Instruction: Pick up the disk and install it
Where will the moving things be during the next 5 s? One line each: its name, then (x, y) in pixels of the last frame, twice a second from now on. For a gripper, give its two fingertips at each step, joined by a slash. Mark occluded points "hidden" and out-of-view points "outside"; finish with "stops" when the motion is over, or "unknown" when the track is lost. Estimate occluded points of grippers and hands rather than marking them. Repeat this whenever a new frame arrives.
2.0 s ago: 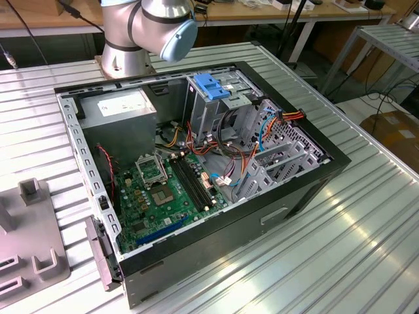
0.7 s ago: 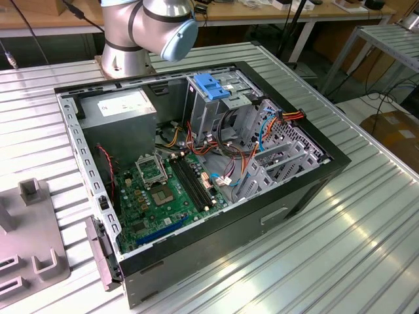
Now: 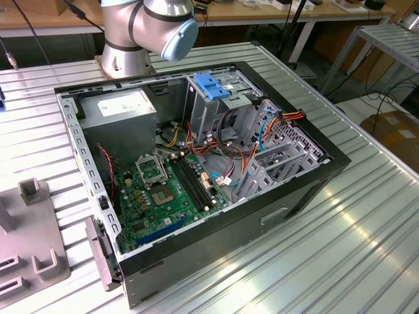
hard disk in blue caddy: (1, 99) (4, 86) (6, 74) (8, 66) (10, 60) (13, 55) (17, 51) (22, 48) (27, 47) (31, 46) (38, 44)

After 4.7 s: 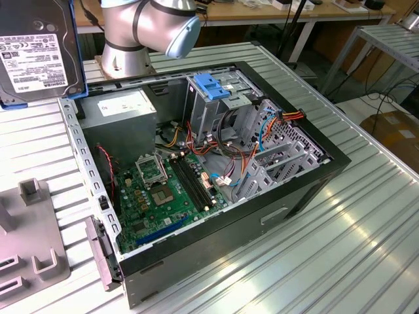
hard disk in blue caddy: (33, 45) (41, 44) (51, 42) (61, 41) (70, 40) (78, 39) (88, 37) (98, 36) (108, 35) (117, 34) (126, 33)
black two-finger gripper: outside (5, 25)/(8, 16) (13, 24)/(16, 15) (26, 24)/(28, 15) (37, 23)/(39, 14) (48, 23)/(49, 14) (59, 23)/(60, 13) (72, 22)/(72, 13) (84, 22)/(84, 13) (95, 21)/(95, 12) (106, 21)/(105, 12)

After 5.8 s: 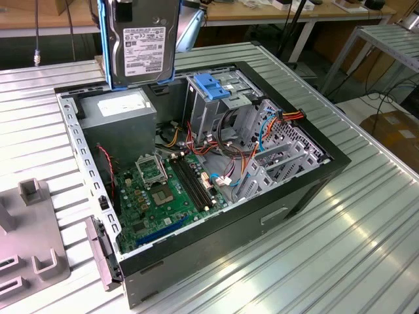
hard disk in blue caddy: (141, 32) (145, 31) (150, 31) (151, 31) (151, 31) (154, 34) (158, 38) (162, 43) (165, 46) (168, 50) (172, 55)
black two-finger gripper: (124, 20)/(122, 11) (129, 20)/(127, 11) (134, 20)/(131, 11) (135, 20)/(132, 11) (135, 20)/(132, 11) (137, 23)/(134, 14) (140, 27)/(137, 18) (144, 31)/(141, 22) (147, 35)/(144, 26) (151, 39)/(147, 30) (155, 44)/(151, 35)

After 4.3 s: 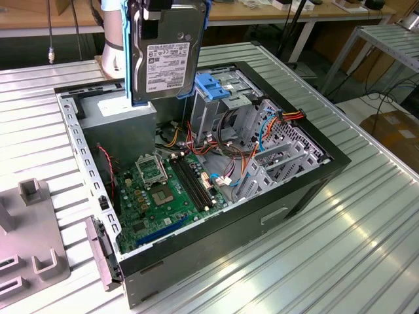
hard disk in blue caddy: (167, 48) (171, 53) (175, 59) (181, 63) (189, 65) (199, 67) (210, 69) (221, 72) (230, 74) (237, 77) (245, 82)
black two-finger gripper: (149, 37)/(146, 28) (153, 42)/(149, 32) (158, 48)/(154, 39) (165, 53)/(161, 43) (174, 54)/(169, 44) (186, 57)/(181, 47) (199, 60)/(193, 50) (211, 63)/(204, 53) (221, 65)/(214, 55) (230, 68)/(221, 58) (239, 73)/(230, 63)

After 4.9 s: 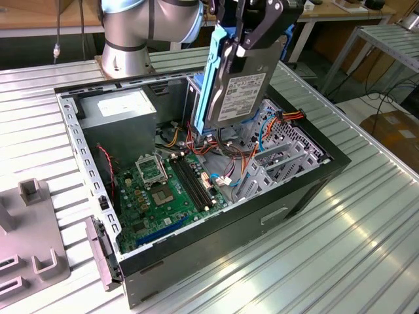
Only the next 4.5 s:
hard disk in blue caddy: (244, 80) (252, 87) (259, 92) (266, 95) (276, 96) (286, 96) (296, 96) (297, 99) (298, 103) (299, 107)
black two-finger gripper: (237, 71)/(228, 61) (247, 78)/(238, 68) (256, 84)/(247, 73) (264, 87)/(255, 77) (279, 88)/(268, 78) (293, 89)/(281, 78) (304, 89)/(293, 78) (305, 93)/(294, 82) (306, 96)/(295, 86) (307, 100)/(296, 90)

